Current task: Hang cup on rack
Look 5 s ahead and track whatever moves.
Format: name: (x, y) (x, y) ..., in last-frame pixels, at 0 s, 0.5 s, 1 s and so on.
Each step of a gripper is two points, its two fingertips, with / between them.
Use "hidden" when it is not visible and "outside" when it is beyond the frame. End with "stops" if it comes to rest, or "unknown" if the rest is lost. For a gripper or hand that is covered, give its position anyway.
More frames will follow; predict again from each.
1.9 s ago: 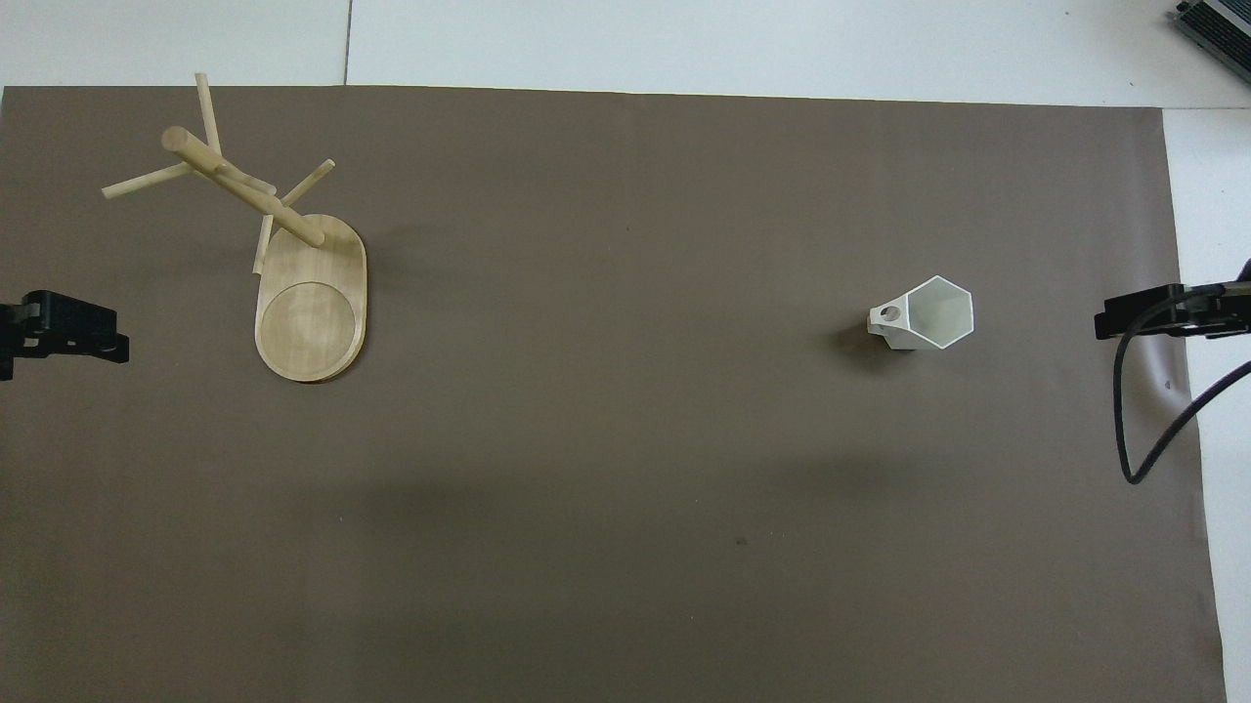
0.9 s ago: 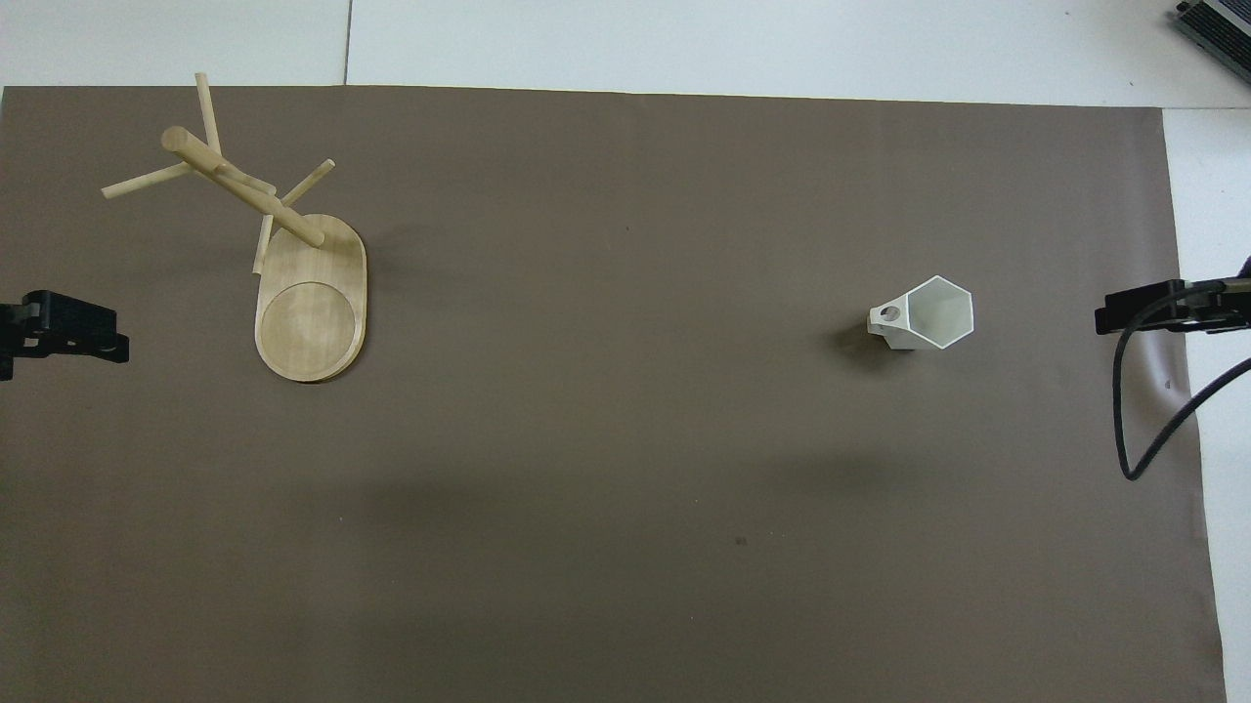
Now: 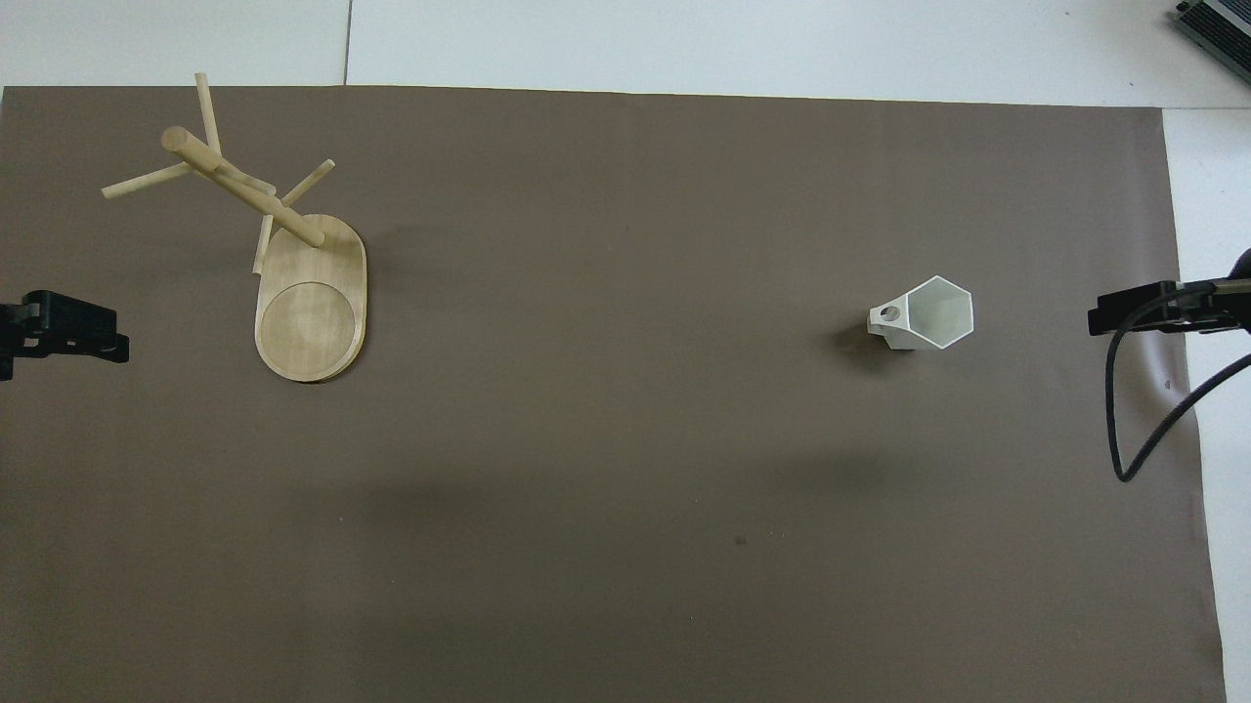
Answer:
robot's right gripper: (1194, 324)/(1091, 325) (1193, 324)/(1091, 325) (1194, 324)/(1091, 325) (1194, 324)/(1091, 325) (1189, 304)/(1087, 306) (1134, 298)/(1042, 299) (1068, 300)/(988, 301) (1039, 308)/(964, 309) (1022, 326)/(950, 323) (1021, 323)/(950, 313) (1019, 322)/(948, 312)

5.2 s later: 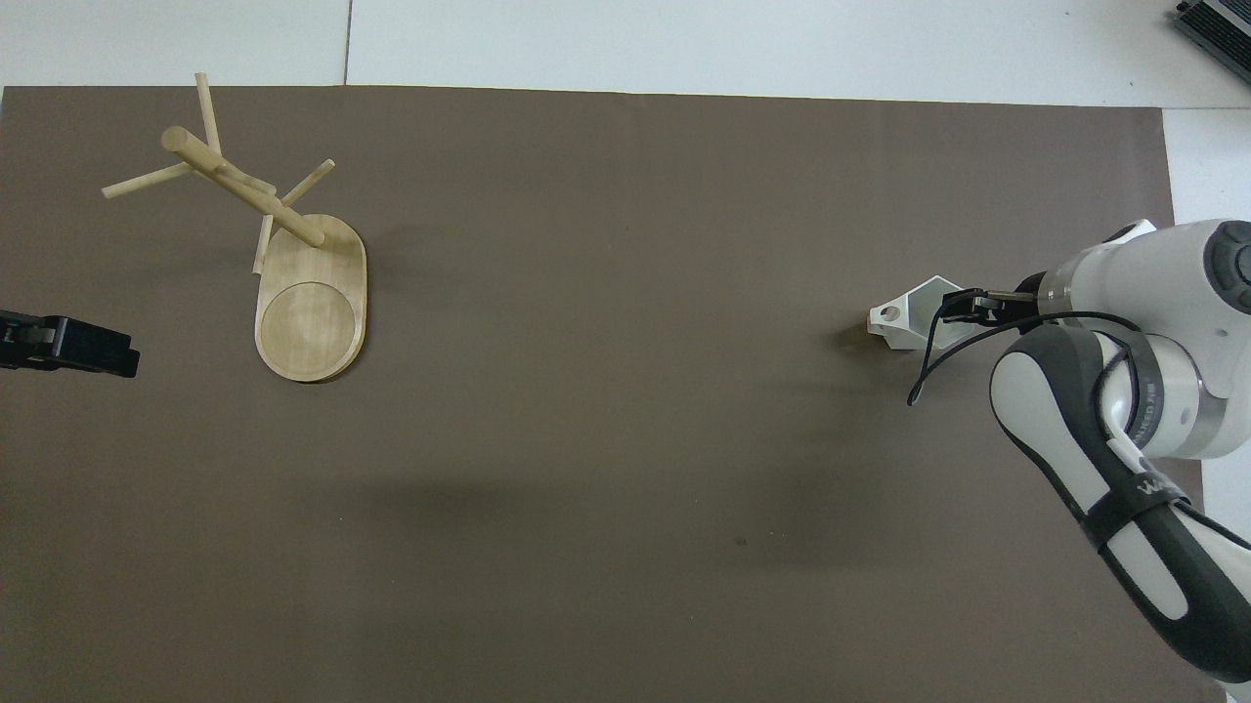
white hexagonal cup: (923, 314) (923, 314) (923, 314) (928, 311) (932, 311) (934, 310) (933, 308) (948, 296) (974, 289) (1000, 289) (1029, 295)
robot's left gripper: (124, 363)/(13, 355) (124, 363)/(13, 356) (123, 363)/(12, 356) (124, 364)/(13, 357) (123, 364)/(12, 358) (119, 373)/(7, 375) (139, 385)/(27, 403) (180, 385)/(81, 440) (231, 380)/(155, 463) (286, 384)/(230, 486) (312, 366)/(272, 473)
robot's right gripper: (1013, 325)/(943, 314) (1006, 323)/(943, 313) (991, 322)/(949, 315) (981, 321)/(954, 316) (972, 320)/(961, 318) (966, 317)/(963, 317) (967, 313)/(964, 313) (981, 301)/(978, 301) (1013, 292)/(1010, 292) (1057, 297)/(1053, 297) (1087, 295)/(1083, 295)

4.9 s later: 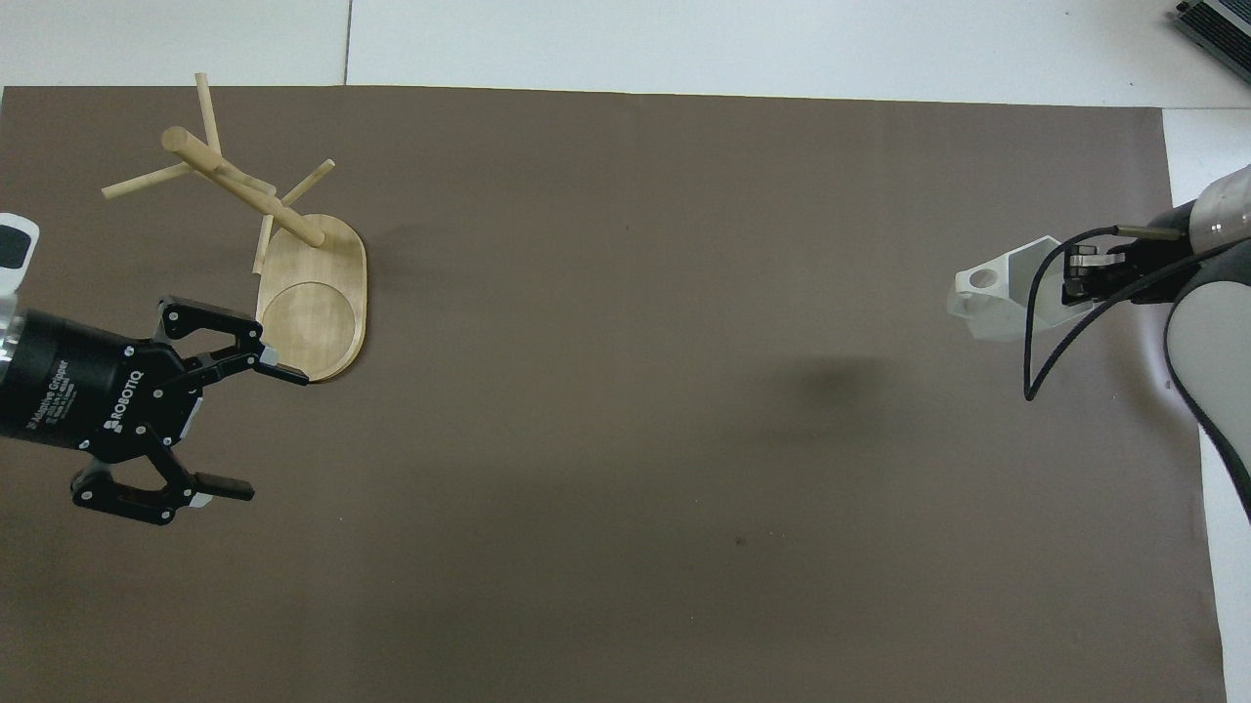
white hexagonal cup: (1020, 291) (1056, 307) (1066, 322) (1020, 322) (933, 319) (768, 335) (690, 346) (607, 357) (557, 370) (535, 380) (532, 381)
robot's left gripper: (305, 376)/(259, 481) (337, 329)/(313, 442) (393, 306)/(379, 416) (438, 288)/(434, 397) (437, 288)/(433, 396) (423, 264)/(428, 369) (437, 249)/(446, 346) (517, 292)/(518, 396) (520, 336)/(510, 443) (493, 351)/(479, 459) (485, 359)/(471, 466)
robot's right gripper: (1081, 296)/(1077, 295) (1109, 317)/(1105, 316) (1124, 335)/(1120, 335) (1068, 331)/(1064, 331) (934, 331)/(930, 330) (811, 346)/(808, 345) (702, 355)/(698, 354) (637, 377)/(633, 376) (600, 394)/(596, 392) (590, 399)/(586, 398) (590, 399)/(586, 398)

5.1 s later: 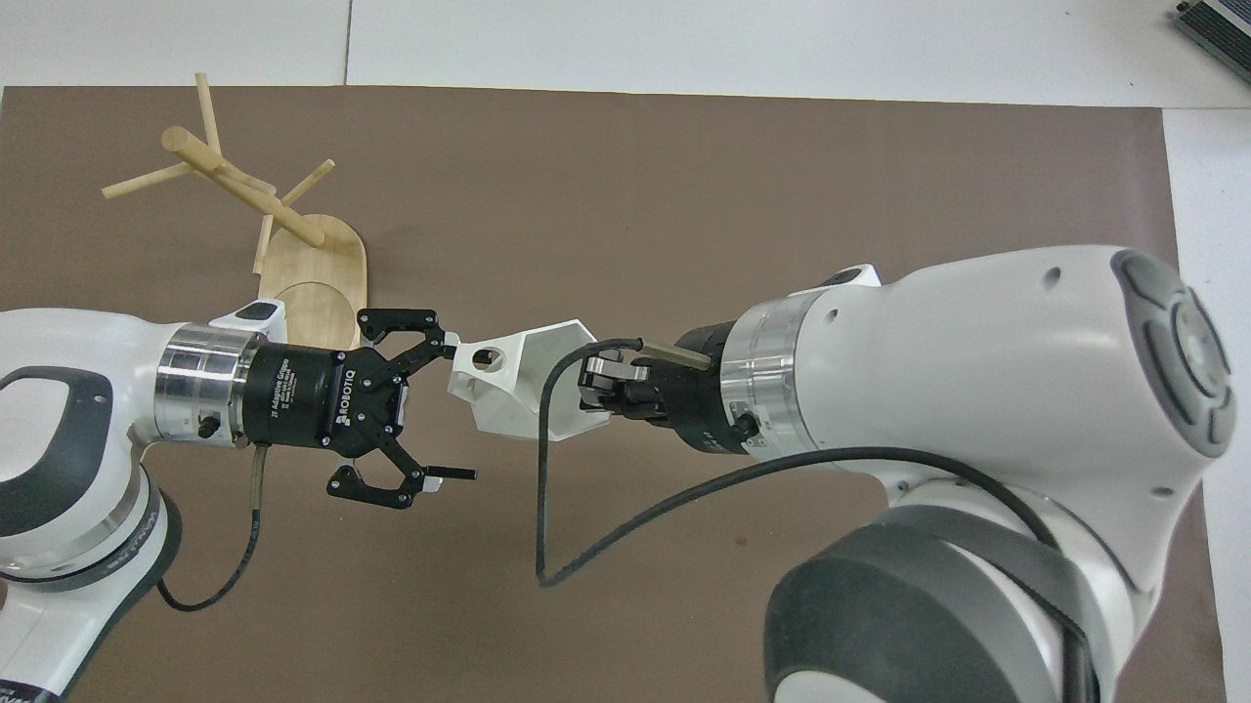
white hexagonal cup: (532, 381) (538, 383) (536, 381) (536, 381) (535, 381) (534, 381) (531, 379) (519, 368) (505, 350) (473, 308) (424, 277)
robot's left gripper: (486, 360)/(471, 467) (501, 358)/(490, 463) (484, 344)/(478, 447) (507, 343)/(503, 446) (525, 350)/(522, 448) (529, 360)/(527, 437) (529, 363)/(526, 439) (515, 356)/(515, 430) (495, 346)/(502, 412) (438, 298)/(462, 349) (392, 287)/(428, 326)
robot's right gripper: (591, 399)/(587, 398) (595, 400)/(591, 398) (593, 399)/(589, 398) (593, 399)/(589, 398) (593, 399)/(589, 398) (592, 399)/(588, 397) (593, 398)/(587, 396) (634, 409)/(556, 383) (645, 411)/(551, 380) (656, 403)/(564, 372) (723, 355)/(639, 328)

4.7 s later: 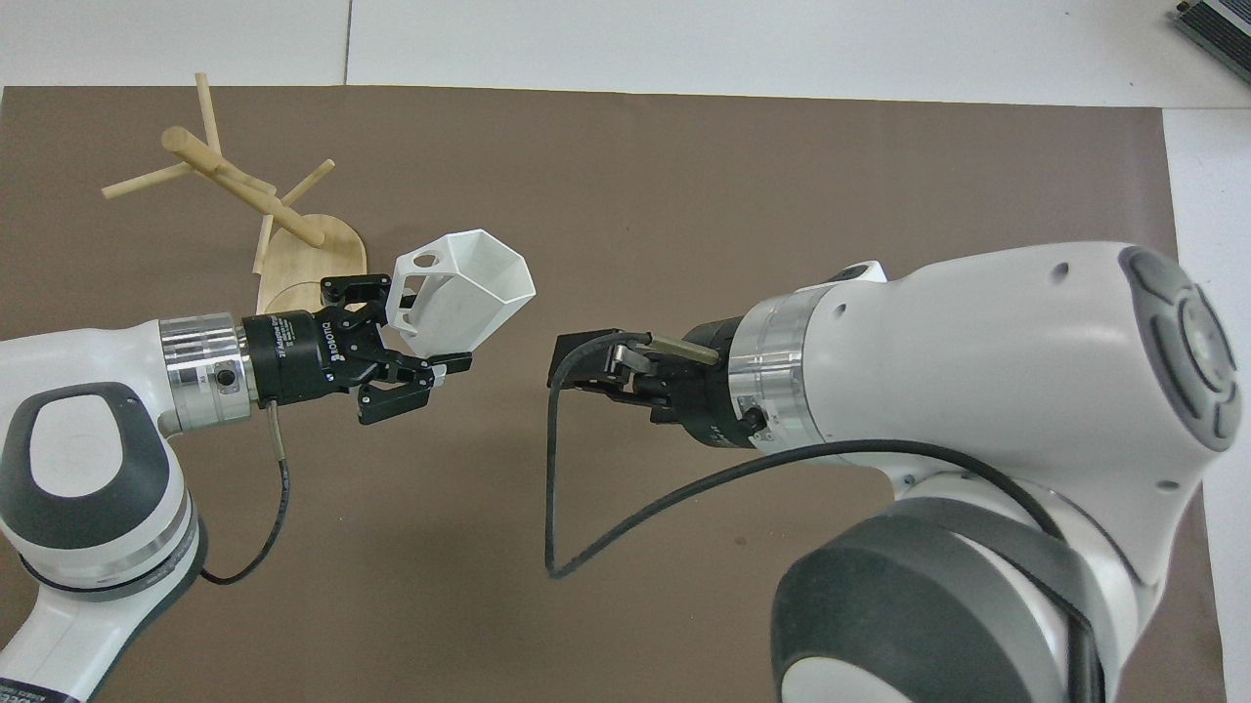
white hexagonal cup: (463, 295) (405, 269) (360, 244) (339, 224) (324, 210) (312, 199) (306, 195) (294, 193) (277, 193) stops
robot's left gripper: (430, 294)/(458, 341) (372, 279)/(411, 315) (338, 265)/(383, 295) (322, 247)/(372, 271) (306, 232)/(358, 251) (296, 226)/(349, 241) (293, 221)/(346, 233) (283, 221)/(336, 228) (275, 223)/(327, 226) (271, 224)/(323, 225) (246, 223)/(318, 223)
robot's right gripper: (675, 388)/(585, 358) (752, 340)/(670, 317) (831, 312)/(747, 296) (950, 285)/(862, 273) (1053, 289)/(961, 279) (1115, 309)/(1019, 295) (1160, 323)/(1058, 312) (1201, 328)/(1091, 318) outside/(1147, 319) stops

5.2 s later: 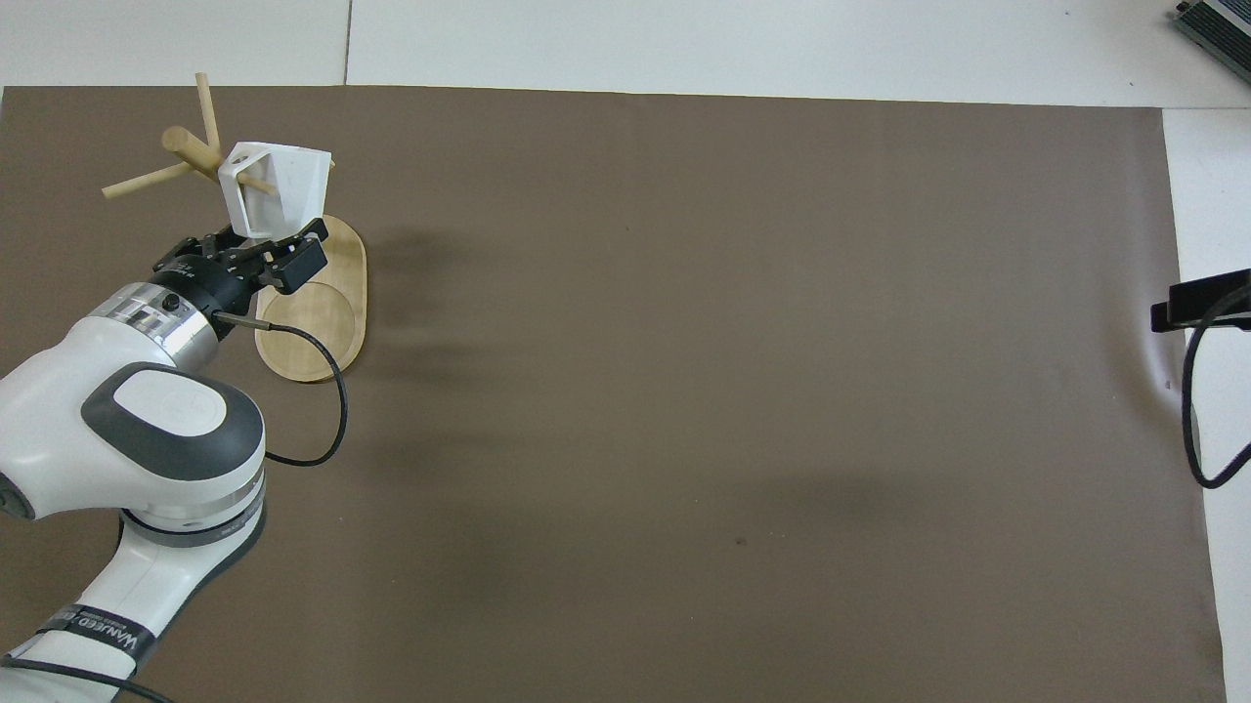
robot's left gripper: (241, 221)/(313, 221) (225, 217)/(299, 219) (196, 211)/(272, 217) (195, 209)/(268, 241) (164, 230)/(227, 292) (147, 226)/(180, 315) (159, 252)/(125, 335) (148, 294)/(65, 338) (126, 332)/(21, 341) (131, 341)/(20, 343) (138, 333)/(31, 338)

